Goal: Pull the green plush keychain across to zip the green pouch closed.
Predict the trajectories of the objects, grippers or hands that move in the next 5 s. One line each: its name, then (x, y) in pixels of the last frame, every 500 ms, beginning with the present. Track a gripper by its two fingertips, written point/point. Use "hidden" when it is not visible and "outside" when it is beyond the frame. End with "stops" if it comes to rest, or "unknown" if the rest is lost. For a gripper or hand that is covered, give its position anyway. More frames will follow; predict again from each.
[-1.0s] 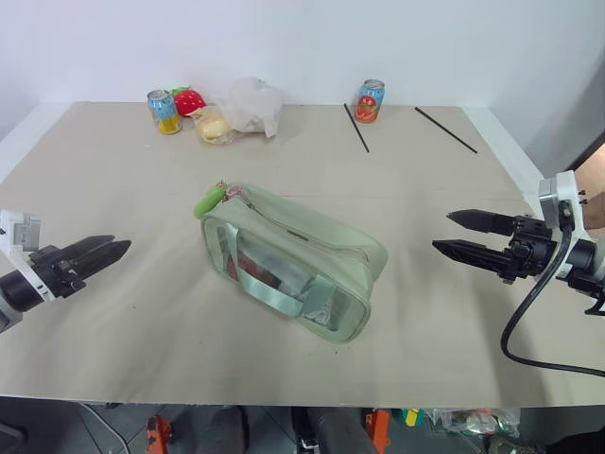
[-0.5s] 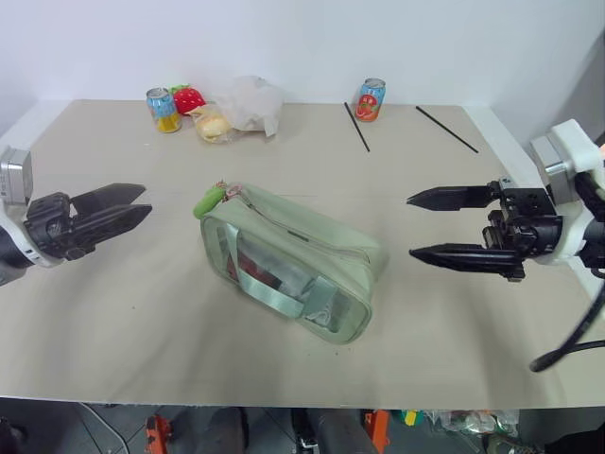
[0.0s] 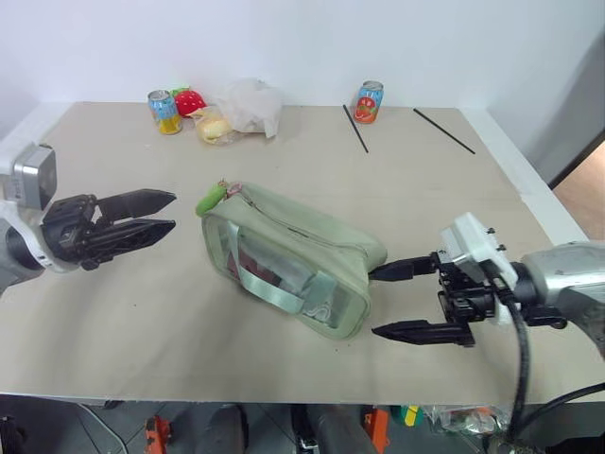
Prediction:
green zippered pouch: (291, 258) (292, 256) (290, 232) (282, 230) (275, 233) (280, 231) stops
green plush keychain: (212, 198) (213, 197) (201, 205) (193, 205) (187, 203) (192, 189) (200, 152) (247, 170) (254, 181) stops
left gripper: (177, 197)/(176, 223) (176, 200)/(177, 224) (149, 182)/(150, 199) (151, 191)/(152, 203) (170, 209)/(170, 219) (187, 204)/(189, 212) (196, 165)/(197, 175) (231, 179)/(228, 188) (187, 195)/(184, 201) (189, 214)/(198, 225) (203, 197)/(213, 211)
right gripper: (367, 275)/(372, 330) (365, 278)/(360, 302) (372, 232)/(366, 243) (365, 231)/(360, 241) (358, 241)/(353, 251) stops

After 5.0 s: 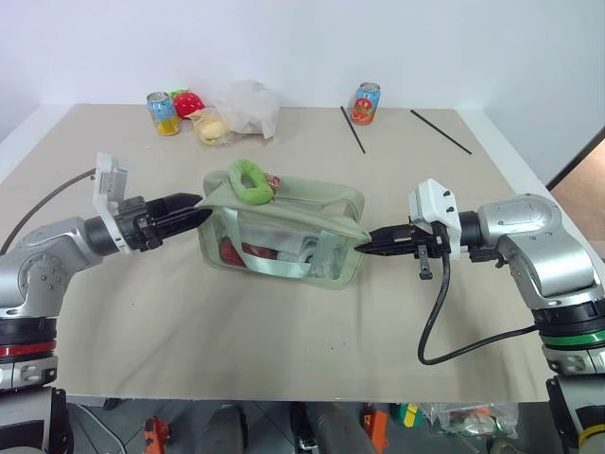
green zippered pouch: (282, 231) (282, 231) (287, 233) (295, 234) (300, 235) (300, 235) (300, 235) (302, 233) (305, 223) (297, 229) (293, 229)
green plush keychain: (251, 183) (251, 185) (255, 188) (262, 191) (267, 193) (266, 191) (265, 186) (296, 185) (419, 163) (387, 242) (379, 254)
left gripper: (203, 197)/(213, 211) (210, 206)/(213, 212) (216, 211)/(218, 215) (222, 215)/(224, 218) (227, 217)/(229, 220) (227, 217)/(229, 220) (226, 217)/(228, 220) (228, 217)/(230, 221) (232, 218)/(233, 221) (225, 218)/(227, 222) (205, 216)/(210, 221)
right gripper: (361, 239)/(354, 249) (362, 239)/(355, 249) (343, 217)/(339, 239) (310, 179)/(309, 224) (272, 161)/(274, 219) (267, 172)/(268, 218) (277, 189)/(274, 203) (309, 184)/(306, 197) (425, 155)/(423, 165) (385, 230)/(380, 243) (395, 216)/(386, 244)

